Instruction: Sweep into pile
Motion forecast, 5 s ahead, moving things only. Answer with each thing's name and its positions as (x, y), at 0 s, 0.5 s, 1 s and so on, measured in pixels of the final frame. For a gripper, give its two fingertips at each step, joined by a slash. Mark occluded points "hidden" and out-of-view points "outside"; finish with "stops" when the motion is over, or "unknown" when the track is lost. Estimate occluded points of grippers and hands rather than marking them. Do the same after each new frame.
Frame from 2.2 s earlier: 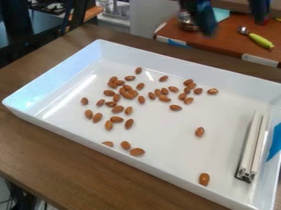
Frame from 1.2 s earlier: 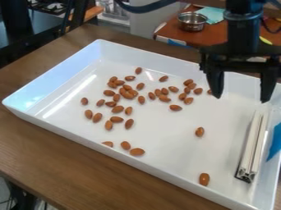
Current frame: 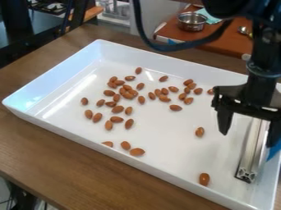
silver aluminium bar: (253, 146) (252, 146) (251, 146) (205, 134) (166, 119) (104, 102) (61, 93) (113, 62) (187, 93) (248, 115) (244, 115)
brown almonds: (143, 103) (143, 103) (143, 103) (143, 103) (142, 103) (122, 97) (109, 93) stops
black robot gripper: (224, 135)/(269, 147) (232, 143)/(266, 153) (239, 150)/(263, 159) (194, 136)/(214, 146) (156, 120)/(173, 129) (93, 102)/(106, 112) (47, 92)/(59, 103) (97, 65)/(112, 74) (176, 96)/(195, 103) (236, 120)/(259, 126) (232, 120)/(254, 125)

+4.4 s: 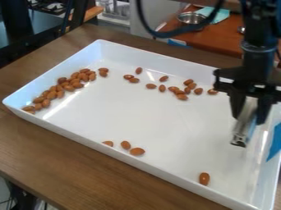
silver aluminium bar: (248, 114) (246, 116) (238, 110) (195, 94) (147, 82) (108, 72) (120, 57) (178, 56) (216, 97) (222, 124) (228, 151)
brown almonds: (110, 94) (111, 94) (114, 91) (113, 90) (101, 85) (90, 81) stops
black robot gripper: (236, 118)/(259, 125) (234, 122)/(255, 127) (227, 114)/(247, 119) (185, 99)/(203, 103) (137, 85)/(152, 89) (97, 72)/(112, 77) (109, 58)/(125, 63) (165, 60)/(185, 64) (204, 105)/(227, 108) (210, 131)/(234, 134) (217, 157)/(240, 161)

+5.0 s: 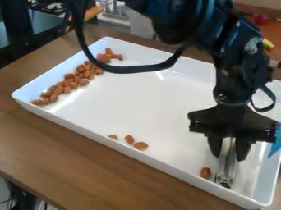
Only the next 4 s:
silver aluminium bar: (228, 151) (194, 138) (162, 123) (124, 113) (98, 100) (90, 84) (107, 85) (163, 111) (218, 137)
brown almonds: (89, 81) (88, 81) (86, 80) (83, 79) (80, 78) (79, 78) stops
black robot gripper: (217, 157)/(240, 161) (183, 142)/(205, 147) (151, 128)/(171, 133) (113, 116)/(131, 122) (87, 102)/(104, 109) (79, 84)/(96, 91) (94, 83)/(115, 92) (145, 109)/(174, 119) (196, 134)/(234, 146)

